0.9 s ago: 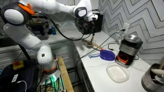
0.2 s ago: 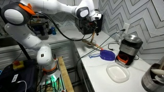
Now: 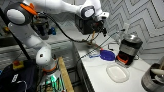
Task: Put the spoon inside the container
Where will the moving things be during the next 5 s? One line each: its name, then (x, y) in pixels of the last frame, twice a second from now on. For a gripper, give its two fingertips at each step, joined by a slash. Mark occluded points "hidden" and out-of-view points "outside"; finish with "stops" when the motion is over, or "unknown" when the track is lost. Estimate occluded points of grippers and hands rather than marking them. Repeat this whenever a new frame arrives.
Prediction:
gripper: (106, 36)/(101, 33) (124, 49)/(120, 44) (131, 57)/(128, 51) (134, 65)/(134, 59) (133, 65)/(137, 60) (137, 67)/(143, 63) (146, 64)/(155, 58) (154, 71)/(163, 64) (157, 76)/(163, 71) (159, 74)/(160, 74) outside

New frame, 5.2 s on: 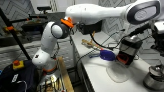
white plastic serving spoon: hidden hidden (159, 58) (153, 62) (146, 66) (139, 71) (125, 71) (118, 70) (117, 70) (118, 71) (118, 72)
gripper: outside (156, 54)/(156, 54) outside (158, 62)/(157, 61) (157, 73)/(155, 72) (157, 77)/(156, 76) (140, 86)/(139, 85) (127, 76)/(127, 75) (123, 69)/(123, 69) (125, 76)/(124, 75) (123, 76)/(123, 76)

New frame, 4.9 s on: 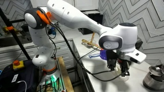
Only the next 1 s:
gripper: (123, 76)/(123, 76) (124, 79)/(122, 74) (133, 77)/(125, 65)

